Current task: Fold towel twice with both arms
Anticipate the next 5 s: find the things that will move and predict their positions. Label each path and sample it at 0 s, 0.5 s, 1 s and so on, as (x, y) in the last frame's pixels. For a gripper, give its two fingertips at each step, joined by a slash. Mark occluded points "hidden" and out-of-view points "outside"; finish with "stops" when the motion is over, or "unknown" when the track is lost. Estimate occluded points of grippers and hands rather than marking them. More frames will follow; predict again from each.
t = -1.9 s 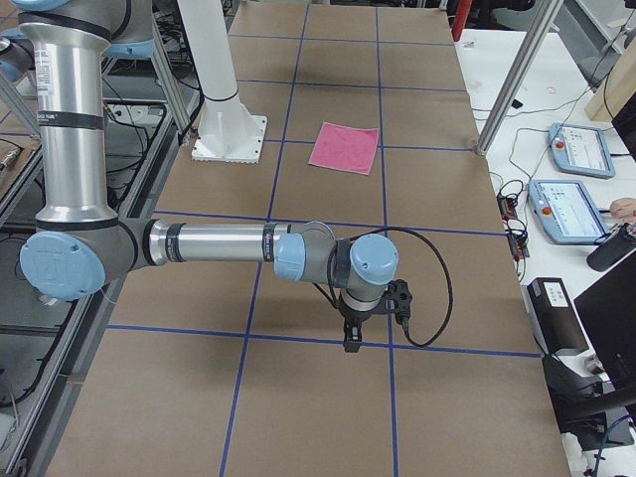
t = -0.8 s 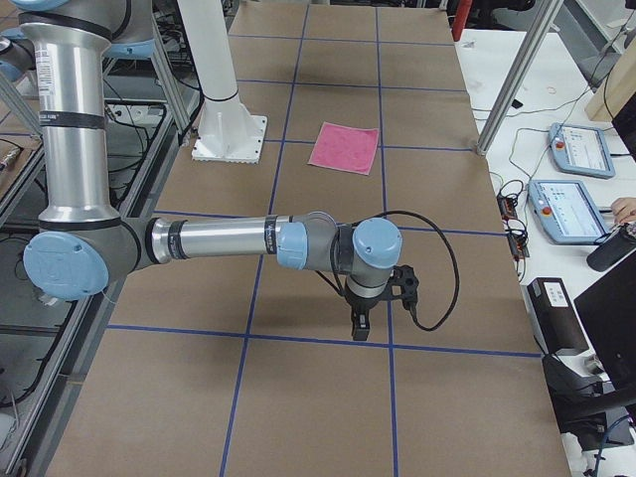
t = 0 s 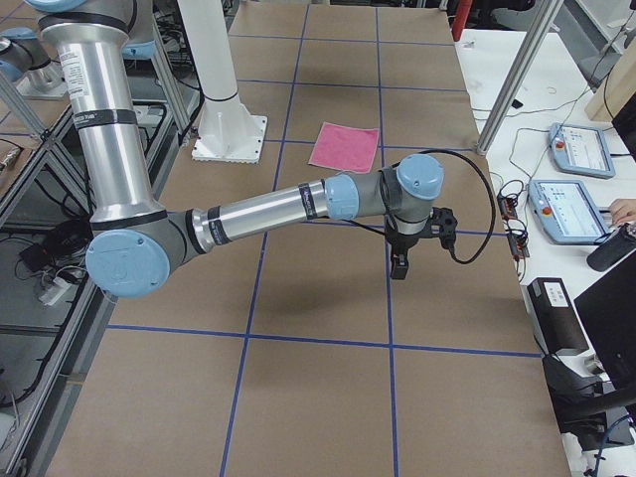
robot's left gripper: outside (374, 15)/(379, 20) (361, 60)/(369, 64) (348, 84)/(358, 88) (332, 101)/(341, 105) (322, 111)/(330, 117) (323, 116)/(330, 122) (324, 119)/(330, 123) stops
robot's right gripper: (393, 240)/(395, 272) (393, 209)/(391, 239) (391, 181)/(385, 209) (384, 162)/(375, 186) (372, 154)/(362, 178) (365, 150)/(356, 174) stops

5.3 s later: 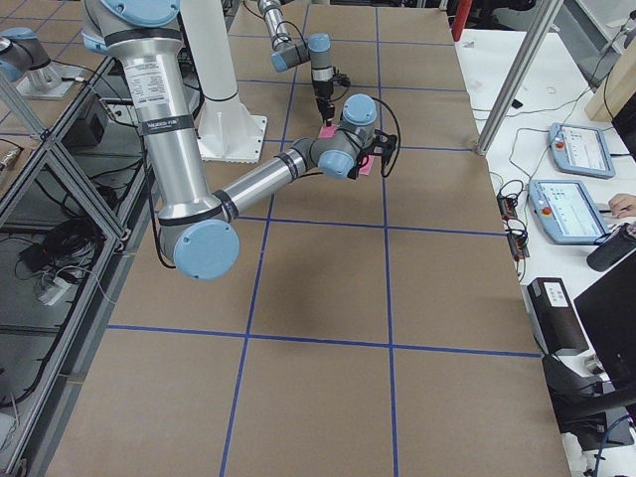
robot's right gripper: (364, 149)/(356, 173) (359, 148)/(351, 172) (341, 146)/(335, 169) (332, 135)/(323, 156) (325, 139)/(316, 159) (323, 144)/(314, 162) (323, 146)/(314, 163) (321, 149)/(314, 164) (320, 151)/(313, 164) stops

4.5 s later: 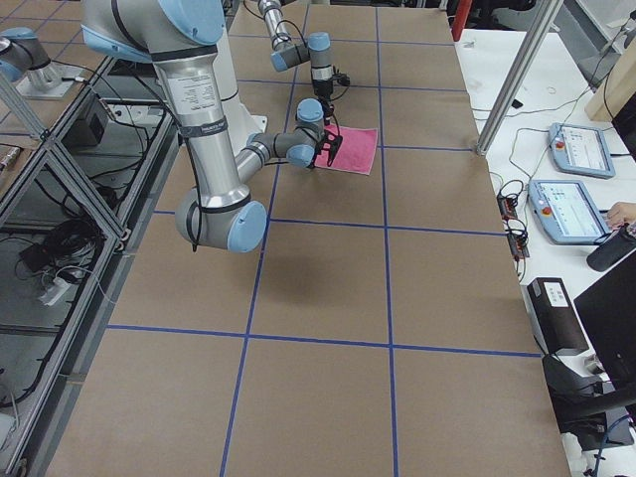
pink and grey towel: (344, 148) (345, 148) (346, 148) (347, 149) (348, 149) (350, 150) (352, 150) (355, 151) stops
robot's left gripper: (326, 124)/(326, 124) (326, 124)/(326, 124) (326, 124)/(326, 124) (326, 121)/(326, 121) (325, 120)/(325, 120) (329, 119)/(330, 119) (340, 118)/(341, 118) (350, 117)/(351, 117) (356, 117)/(356, 117) (360, 117)/(360, 118) (361, 119)/(362, 119)
robot's right gripper: (319, 152)/(313, 164) (317, 155)/(313, 163) (315, 159)/(315, 159) (314, 160)/(314, 160) (316, 156)/(315, 156) (324, 153)/(324, 154) (330, 150)/(330, 151) (337, 152)/(337, 152) (348, 156)/(347, 157) (353, 158)/(353, 159) (355, 153)/(354, 154)

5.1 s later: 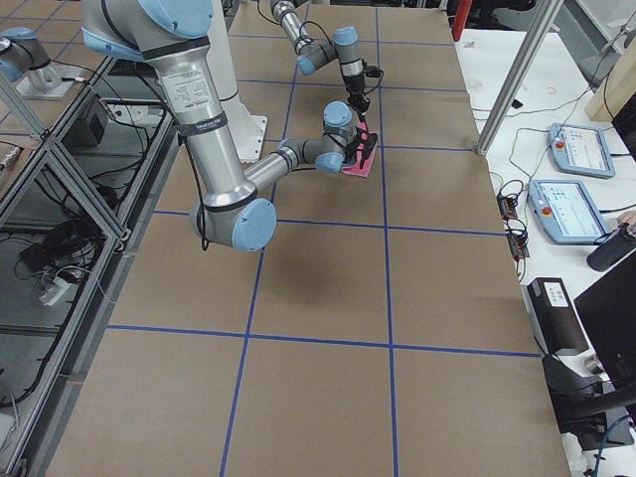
robot's left gripper: (362, 120)/(362, 120) (365, 122)/(365, 122) (366, 124)/(366, 124) (367, 124)/(367, 124) (367, 124)/(368, 124) (364, 122)/(371, 124) (367, 114)/(379, 117) (372, 107)/(385, 110) (377, 100)/(391, 102) stops
robot's right gripper: (355, 154)/(354, 154) (355, 156)/(355, 156) (355, 158)/(355, 159) (355, 160)/(355, 160) (355, 161)/(355, 161) (361, 154)/(354, 167) (365, 145)/(354, 165) (361, 142)/(351, 162) (355, 140)/(343, 159) (351, 138)/(338, 156) (357, 139)/(343, 157)

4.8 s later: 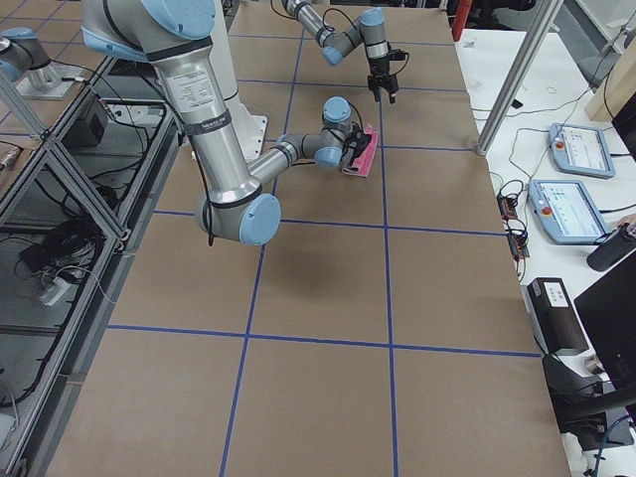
robot's left gripper: (377, 100)/(391, 102) (377, 100)/(391, 101) (377, 100)/(391, 101) (377, 99)/(391, 101) (377, 99)/(390, 101) (377, 99)/(390, 101) (373, 102)/(387, 103) (359, 114)/(373, 117) (348, 123)/(360, 127) (345, 126)/(356, 130) (347, 129)/(355, 131)
robot's right gripper: (354, 138)/(340, 156) (358, 142)/(345, 160) (360, 144)/(346, 162) (366, 144)/(353, 161) (378, 144)/(365, 162) (390, 145)/(376, 163) (400, 143)/(387, 162) (405, 141)/(393, 160) stops

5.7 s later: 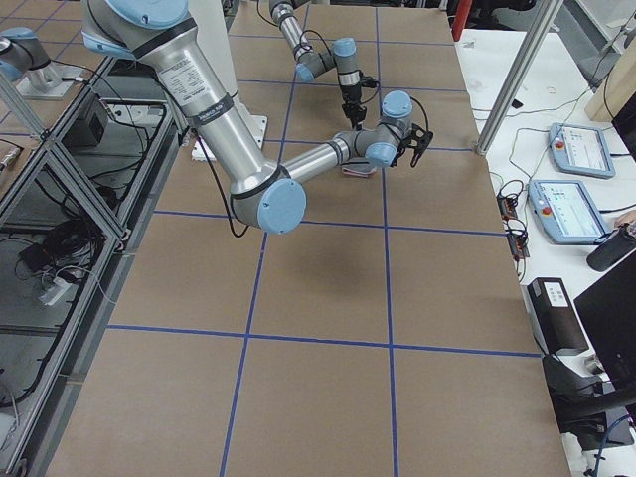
pink and grey towel: (361, 153) (364, 152) (367, 150) (372, 149) (380, 150) (389, 150) (393, 150) stops
robot's left gripper: (354, 127)/(358, 128) (358, 126)/(359, 126) (367, 121)/(367, 121) (383, 120)/(383, 120) (399, 123)/(400, 123) (411, 127)/(411, 127) (419, 126)/(420, 127) (426, 107)/(437, 110) (426, 87)/(442, 89) (415, 81)/(428, 83) (413, 80)/(426, 83)
robot's right gripper: (408, 142)/(395, 162) (407, 145)/(394, 165) (406, 146)/(393, 167) (405, 147)/(392, 167) (404, 145)/(391, 166) (401, 143)/(389, 164) (400, 143)/(388, 164) (397, 140)/(385, 161) (388, 130)/(376, 151) (377, 120)/(367, 140) (373, 126)/(360, 142)

